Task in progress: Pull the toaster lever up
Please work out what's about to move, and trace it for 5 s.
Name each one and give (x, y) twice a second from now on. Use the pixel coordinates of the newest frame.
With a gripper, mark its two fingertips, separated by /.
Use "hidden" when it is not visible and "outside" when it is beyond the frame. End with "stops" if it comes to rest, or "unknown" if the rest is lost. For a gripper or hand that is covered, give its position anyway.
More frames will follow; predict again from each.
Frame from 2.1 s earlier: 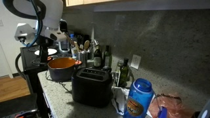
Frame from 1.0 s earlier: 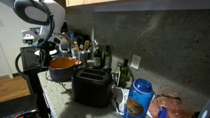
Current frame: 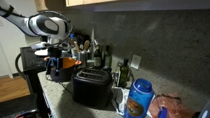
gripper: (57, 76)/(49, 75) (63, 74)/(55, 75) (63, 72)/(55, 75) (65, 71)/(59, 76) (69, 72)/(63, 78) (69, 73)/(63, 79) (69, 75)/(65, 79) (68, 77)/(68, 77) (69, 76)/(67, 79) (68, 75)/(62, 81) (69, 75)/(62, 80)

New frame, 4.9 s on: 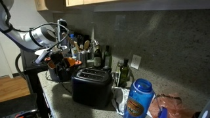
gripper: (69, 75)/(62, 80) (71, 75)/(64, 80) (75, 74)/(68, 80) (74, 74)/(67, 80) (73, 74)/(66, 79) (73, 74)/(66, 80) (72, 77)/(69, 79) (71, 78)/(71, 78) (71, 78)/(71, 79) (72, 81)/(71, 82) (72, 83)/(71, 84)

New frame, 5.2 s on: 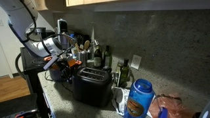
gripper: (72, 83)/(71, 84) (72, 84)/(71, 84) (72, 84)/(72, 84) (72, 84)/(72, 84) (72, 84)/(72, 84) (72, 84)/(72, 84) (73, 82)/(72, 83) (75, 79)/(74, 79) (76, 74)/(76, 75) (79, 69)/(76, 72) (82, 64)/(75, 70)

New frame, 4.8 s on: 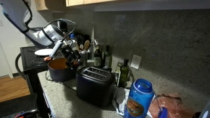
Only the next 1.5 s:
gripper: (81, 65)/(76, 71) (82, 63)/(75, 69) (80, 64)/(72, 67) (77, 61)/(69, 64)

